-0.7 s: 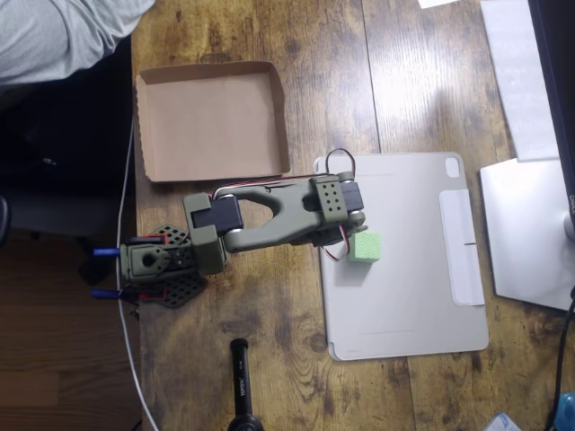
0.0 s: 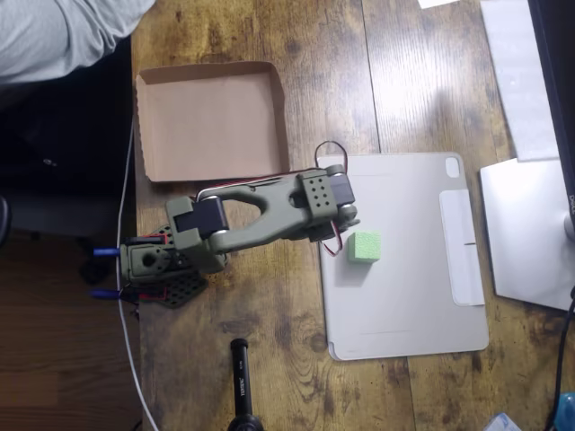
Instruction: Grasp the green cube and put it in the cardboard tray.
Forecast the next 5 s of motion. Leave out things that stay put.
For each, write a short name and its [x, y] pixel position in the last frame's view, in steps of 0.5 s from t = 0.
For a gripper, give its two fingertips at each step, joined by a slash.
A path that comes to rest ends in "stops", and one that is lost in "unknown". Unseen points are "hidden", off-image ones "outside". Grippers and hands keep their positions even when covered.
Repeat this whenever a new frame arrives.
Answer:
olive green robot gripper: [358, 221]/[347, 224] [377, 230]/[350, 233] [397, 237]/[355, 240] [413, 232]/[364, 237] [399, 240]/[350, 243] [379, 249]/[343, 247] [359, 239]/[333, 240] [306, 192]/[288, 202] [254, 145]/[243, 164] [222, 116]/[217, 141] [273, 158]/[266, 174]

